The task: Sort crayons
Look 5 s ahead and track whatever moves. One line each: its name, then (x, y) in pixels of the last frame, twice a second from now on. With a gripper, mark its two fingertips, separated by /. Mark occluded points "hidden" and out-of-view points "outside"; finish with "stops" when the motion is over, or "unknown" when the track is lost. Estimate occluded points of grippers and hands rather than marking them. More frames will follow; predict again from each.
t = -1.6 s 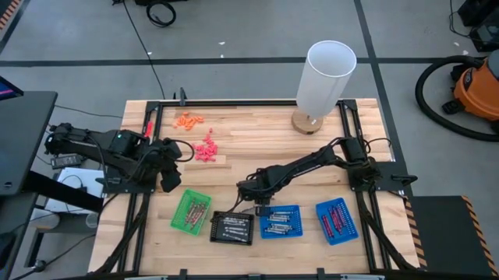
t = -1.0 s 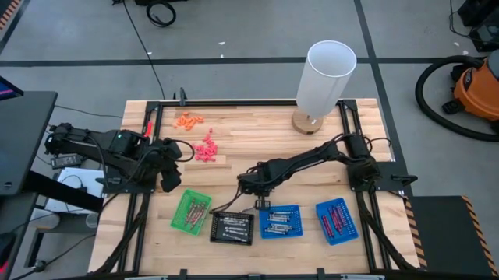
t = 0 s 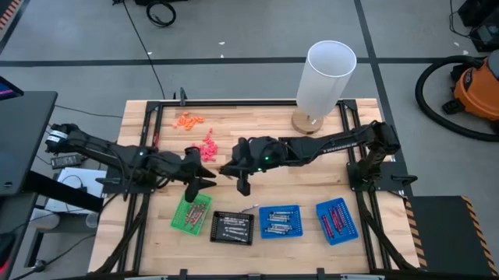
brown crayon: (227, 175) (221, 173) (220, 172) (226, 172) (213, 184) hidden hidden hidden hidden hidden (187, 217)
robot's left gripper: (216, 177)/(216, 184) (228, 173)/(228, 181) (234, 171)/(234, 177) (234, 172)/(234, 173) (215, 182)/(215, 183) (191, 208)/(191, 209) (184, 220)/(185, 222) (189, 224)/(191, 229) (189, 224)/(190, 229) (181, 219)/(182, 225) (178, 217)/(178, 223)
robot's right gripper: (220, 171)/(220, 170) (215, 164)/(216, 163) (215, 164)/(216, 163) (216, 165)/(216, 163) (228, 175)/(229, 168) (234, 176)/(235, 169) (236, 177)/(237, 170) (243, 198)/(242, 191) (240, 204)/(239, 198) (242, 209)/(241, 202) (243, 214)/(242, 204)

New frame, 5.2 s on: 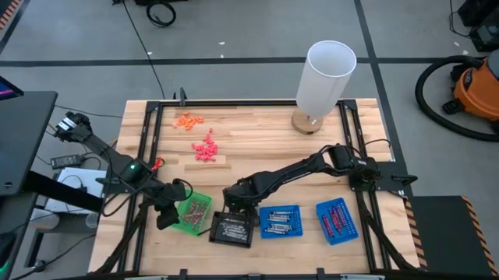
robot's left gripper: (178, 217)/(179, 223) (178, 217)/(179, 222) (178, 217)/(179, 222) (184, 210)/(184, 217) (181, 205)/(181, 212) (181, 203)/(180, 211) (183, 202)/(183, 210) (183, 173)/(184, 179) (179, 151)/(181, 155) (181, 142)/(184, 143) (181, 136)/(183, 136)
robot's right gripper: (245, 215)/(243, 206) (248, 212)/(246, 203) (246, 207)/(245, 206) (244, 206)/(244, 204) (244, 213)/(244, 211) (233, 225)/(233, 224) (234, 228)/(235, 222) (238, 208)/(239, 201) (256, 186)/(258, 181) (277, 158)/(278, 155) (294, 132)/(295, 130)

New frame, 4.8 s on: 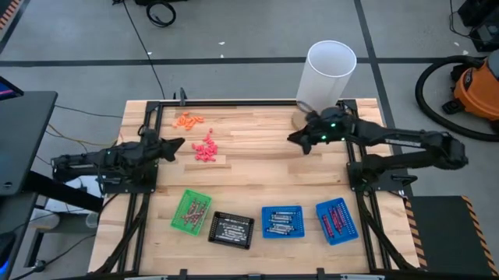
robot's left gripper: (183, 139)/(185, 140) (182, 134)/(183, 135) (180, 128)/(181, 127) (179, 127)/(180, 127) (185, 134)/(187, 136) stops
robot's right gripper: (286, 140)/(288, 138) (300, 130)/(301, 129) (308, 131)/(309, 129) (314, 134)/(315, 133) (317, 127)/(319, 126) stops

